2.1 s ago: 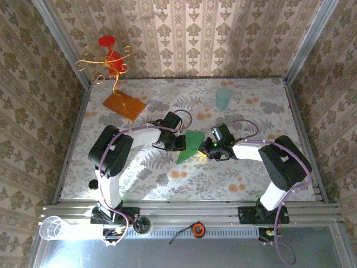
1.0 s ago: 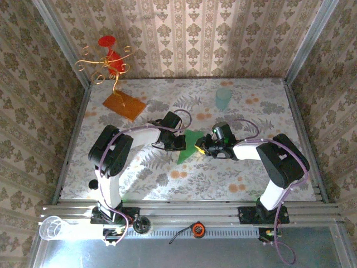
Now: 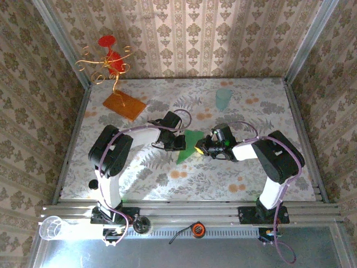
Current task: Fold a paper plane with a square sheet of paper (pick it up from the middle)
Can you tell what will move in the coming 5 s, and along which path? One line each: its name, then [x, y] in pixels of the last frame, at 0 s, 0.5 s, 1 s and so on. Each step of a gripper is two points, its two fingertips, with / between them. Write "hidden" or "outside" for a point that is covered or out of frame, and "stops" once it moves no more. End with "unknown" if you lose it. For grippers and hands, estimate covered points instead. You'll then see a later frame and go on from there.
green folded paper: [191, 145] [192, 142] [194, 140] [196, 140] [196, 140] [196, 140] [196, 141] [194, 143] stops
robot's left gripper: [183, 149]/[184, 149] [180, 140]/[189, 141] [181, 145]/[196, 153] [183, 141]/[197, 152] [190, 146]/[197, 154] [192, 148]/[196, 153] [192, 150]/[194, 152] [189, 152]/[190, 153] [186, 148]/[186, 148] [189, 147]/[190, 147] [191, 150]/[191, 150]
robot's right gripper: [196, 146]/[197, 147] [197, 143]/[198, 143] [203, 143]/[203, 143] [203, 143]/[203, 143] [201, 143]/[201, 144] [200, 144]/[201, 144] [200, 142]/[202, 145] [206, 135]/[212, 145] [208, 135]/[216, 144] [203, 137]/[213, 144] [195, 141]/[207, 145]

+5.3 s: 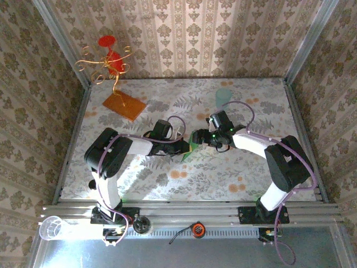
robot's left gripper: [191, 150]/[192, 150] [191, 147]/[191, 147] [191, 147]/[191, 147] [190, 149]/[191, 148] [185, 149]/[189, 147] [182, 151]/[189, 151] stops

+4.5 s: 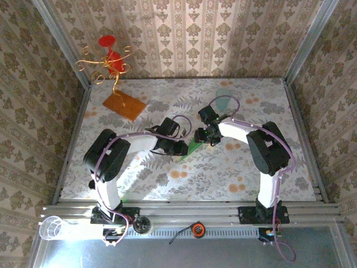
robot's right gripper: [199, 140]/[209, 140] [198, 140]/[210, 141] [199, 140]/[204, 142] [192, 142]/[194, 143] [193, 139]/[195, 139] [196, 138]/[198, 139] [199, 140]/[201, 141] [200, 142]/[202, 142] [197, 141]/[199, 142] [194, 141]/[196, 142] [193, 142]/[196, 143]

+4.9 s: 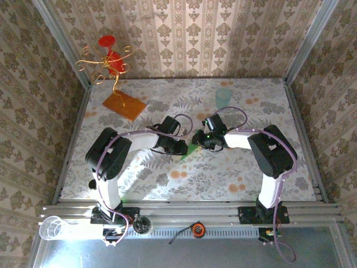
robot's left gripper: [184, 153]/[187, 153] [183, 153]/[187, 153] [183, 148]/[187, 148] [188, 151]/[190, 151] [188, 153]/[189, 153] [187, 154]/[188, 154] [187, 154]/[188, 154] [188, 153]/[189, 153] [187, 153]/[188, 153] [183, 148]/[186, 148] [177, 155]/[181, 155]

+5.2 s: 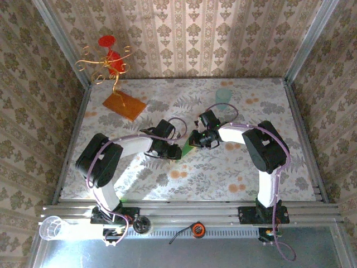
robot's left gripper: [176, 157]/[180, 157] [177, 157]/[179, 157] [177, 157]/[179, 157] [177, 157]/[179, 157] [175, 154]/[179, 154] [185, 151]/[185, 151] [183, 154]/[184, 154] [184, 154]/[184, 154] [180, 158]/[181, 158] [171, 166]/[171, 166] [178, 159]/[179, 159]
robot's right gripper: [191, 144]/[191, 144] [189, 143]/[191, 143] [183, 146]/[184, 146] [185, 148]/[186, 148] [185, 148]/[186, 148] [186, 147]/[187, 147] [186, 147]/[187, 147] [186, 147]/[187, 147] [186, 148]/[187, 148] [186, 148]/[186, 149] [184, 152]/[184, 152]

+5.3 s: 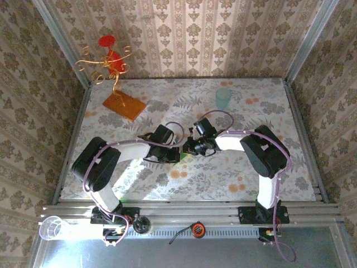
robot's left gripper: [179, 160]/[179, 160] [179, 160]/[179, 160] [179, 160]/[179, 160] [185, 150]/[185, 150] [185, 152]/[185, 152] [185, 152]/[185, 152] [184, 153]/[185, 153] [185, 152]/[185, 152] [185, 153]/[185, 153] [180, 140]/[185, 139] [146, 142]/[164, 138]
robot's right gripper: [184, 151]/[184, 151] [191, 143]/[192, 143] [192, 144]/[193, 144] [192, 144]/[193, 144] [191, 142]/[191, 142] [190, 145]/[191, 145] [195, 142]/[196, 142] [203, 138]/[203, 138] [207, 134]/[207, 134] [206, 130]/[209, 131] [192, 147]/[205, 150]

